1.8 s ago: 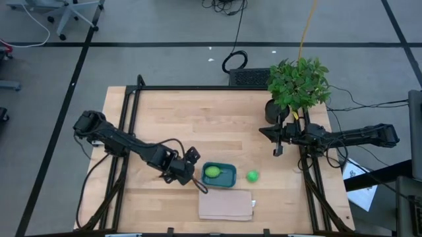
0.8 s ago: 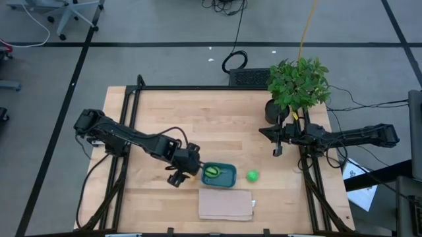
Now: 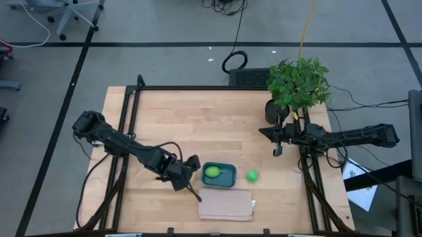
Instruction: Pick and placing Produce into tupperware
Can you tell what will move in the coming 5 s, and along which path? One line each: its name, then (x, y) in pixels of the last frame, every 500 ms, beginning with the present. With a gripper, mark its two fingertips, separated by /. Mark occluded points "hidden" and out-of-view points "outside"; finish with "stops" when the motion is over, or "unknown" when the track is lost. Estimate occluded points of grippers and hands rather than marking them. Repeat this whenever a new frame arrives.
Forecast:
robot's left gripper: (198, 167)/(184, 172) (197, 170)/(183, 170) (197, 179)/(184, 179) (198, 179)/(184, 179) (197, 181)/(182, 180) (197, 178)/(183, 176) (199, 175)/(185, 173) (200, 176)/(186, 175) (198, 177)/(186, 175) (197, 176)/(188, 174) (198, 174)/(190, 173)

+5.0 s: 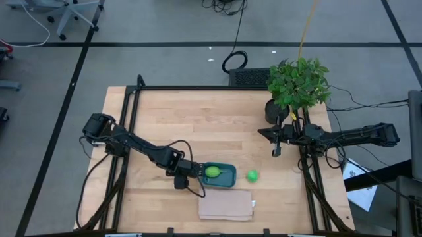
tan potato: hidden (193, 174) (192, 168) (193, 167) (194, 167) (204, 167) (217, 162) (228, 165) (231, 168) stops
robot's left gripper: (198, 174)/(190, 173) (197, 172)/(190, 176) (196, 164)/(189, 172) (196, 163)/(190, 171) (199, 162)/(193, 171) (209, 162)/(204, 171) (221, 155)/(216, 165) (233, 162)/(228, 170) (235, 165)/(230, 173) (234, 167)/(229, 175) (232, 169)/(228, 177)

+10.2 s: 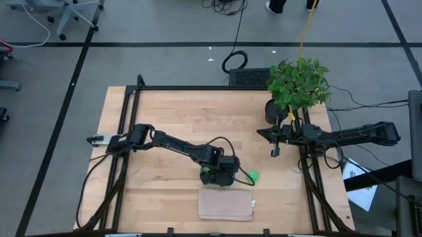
robot's left gripper: (229, 173)/(221, 177) (228, 175)/(220, 179) (227, 172)/(219, 176) (227, 171)/(220, 176) (227, 172)/(220, 177) (229, 169)/(222, 175) (230, 168)/(220, 177) (229, 167)/(219, 176) (231, 166)/(220, 175) (230, 162)/(221, 170) (228, 162)/(224, 165)

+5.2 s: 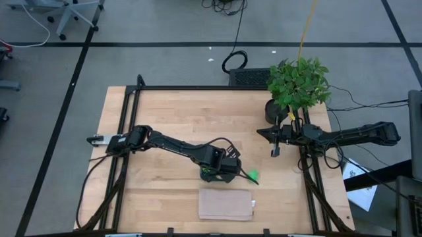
robot's left gripper: (226, 163)/(225, 164) (219, 153)/(219, 153) (201, 128)/(201, 128) (176, 94)/(176, 94) (182, 102)/(182, 102) (171, 120)/(171, 120) (169, 122)/(169, 122) (164, 134)/(164, 134) (161, 134)/(161, 134) (166, 138)/(166, 138) (166, 138)/(166, 138)

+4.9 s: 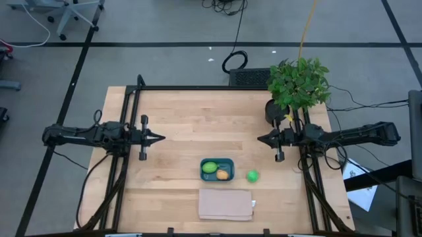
robot's right gripper: (258, 139)/(258, 139) (253, 139)/(253, 139) (251, 142)/(251, 142) (247, 146)/(247, 146) (243, 151)/(243, 151) (242, 162)/(242, 162) (246, 163)/(245, 162) (250, 166)/(249, 164) (250, 166)/(249, 164) (253, 168)/(250, 162) (250, 171)/(245, 158)

